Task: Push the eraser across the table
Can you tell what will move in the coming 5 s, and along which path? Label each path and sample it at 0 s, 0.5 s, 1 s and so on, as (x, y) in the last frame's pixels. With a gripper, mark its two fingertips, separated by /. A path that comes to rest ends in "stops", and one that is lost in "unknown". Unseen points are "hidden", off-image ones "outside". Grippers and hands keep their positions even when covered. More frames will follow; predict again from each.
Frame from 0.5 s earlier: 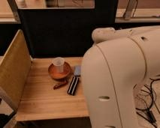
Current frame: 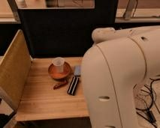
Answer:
robot's right gripper: (86, 61)/(102, 61) (86, 61)/(102, 61) (86, 61)/(102, 61) (90, 61)/(97, 61) (94, 59)/(95, 59) (87, 63)/(88, 63) (72, 73)/(73, 73) (70, 75)/(71, 75) (75, 80)/(76, 80) (70, 85)/(71, 85) (64, 88)/(65, 87)

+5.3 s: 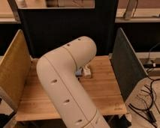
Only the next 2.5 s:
robot's right gripper: (65, 86)/(66, 86) (74, 81)/(75, 81) (79, 82)/(80, 81) (80, 84)/(80, 84) (79, 88)/(79, 88) (78, 91)/(79, 90)

